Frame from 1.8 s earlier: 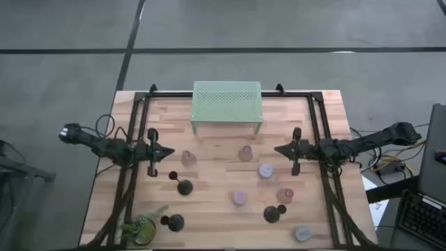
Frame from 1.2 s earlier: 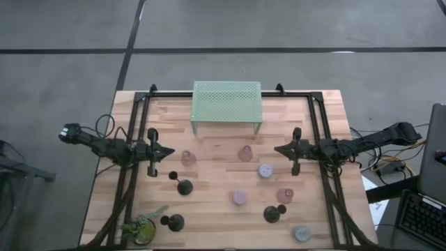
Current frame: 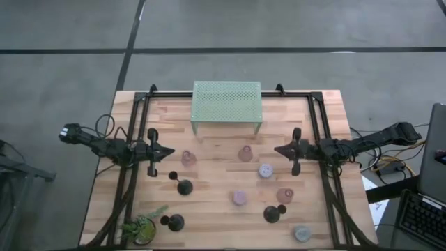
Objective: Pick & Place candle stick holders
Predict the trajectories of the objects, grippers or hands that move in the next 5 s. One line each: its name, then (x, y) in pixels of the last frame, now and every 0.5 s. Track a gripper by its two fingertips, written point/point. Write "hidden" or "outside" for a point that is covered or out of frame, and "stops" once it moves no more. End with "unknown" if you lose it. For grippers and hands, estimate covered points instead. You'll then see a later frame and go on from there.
tall black candlestick holder: (275, 213) (275, 213) (275, 213) (275, 213) (275, 213) (274, 213) (272, 212) (269, 211) (268, 200) (267, 148) (264, 103)
robot's right gripper: (274, 149)/(274, 149) (275, 154)/(275, 154) (293, 191)/(293, 191) (291, 197)/(291, 197) (288, 204)/(283, 197) (280, 214)/(275, 207) (277, 215)/(274, 211) (276, 213)/(276, 213) (268, 201)/(268, 200) (268, 147)/(268, 146) (265, 95)/(266, 94)

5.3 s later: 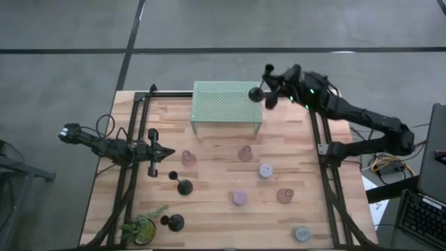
tall black candlestick holder: (261, 84) (254, 75) stops
robot's right gripper: (262, 75)/(263, 75) (253, 66)/(254, 65) (253, 64)/(254, 64) (252, 64)/(253, 64) (251, 69)/(253, 68) (254, 74)/(258, 70) (263, 77)/(269, 72) (265, 105)/(268, 99) (269, 153)/(267, 145) (282, 182)/(278, 173) (289, 193)/(287, 184)

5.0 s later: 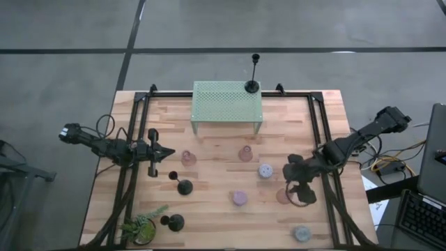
pink glass candle holder: (285, 196) (285, 196) (285, 196) (285, 196) (285, 195) (278, 185) (266, 152) (259, 115) (255, 101) (254, 97) (254, 97)
robot's right gripper: (290, 194)/(288, 185) (291, 199)/(289, 190) (290, 199)/(289, 191) (288, 197)/(288, 192) (287, 192)/(286, 191) (284, 180)/(283, 179) (271, 149)/(271, 148) (258, 114)/(258, 113) (254, 97)/(255, 96) stops

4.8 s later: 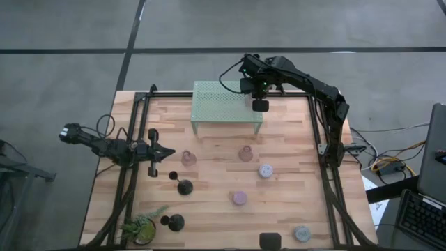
robot's right gripper: (254, 95)/(254, 94) (254, 95)/(254, 94) (254, 95)/(254, 94) (253, 96)/(253, 91) (252, 95)/(253, 89) (252, 131)/(252, 122) (266, 166)/(264, 149) (268, 176)/(265, 159) (266, 178)/(264, 162) stops

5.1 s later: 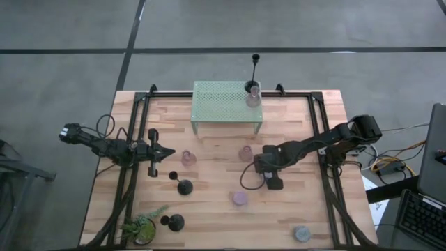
round lavender candle holder: (266, 171) (266, 171) (266, 171) (265, 170) (263, 169) (260, 150) (256, 131) (256, 117) (256, 113) stops
robot's right gripper: (266, 181)/(264, 165) (265, 181)/(263, 165) (264, 179)/(263, 167) (264, 179)/(263, 167) (263, 178)/(262, 165) (257, 169)/(255, 155) (251, 141)/(252, 127) (252, 123)/(255, 110) (251, 121)/(255, 109) stops

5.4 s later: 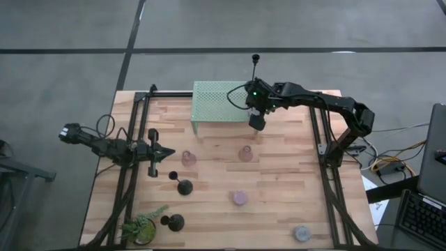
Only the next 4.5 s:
robot's right gripper: (250, 118)/(255, 106) (250, 119)/(255, 105) (250, 116)/(255, 101) (255, 130)/(259, 115) (257, 148)/(259, 131) (260, 168)/(260, 151) (261, 170)/(261, 169) (271, 163)/(271, 163) (276, 157)/(276, 157) (276, 155)/(276, 155)

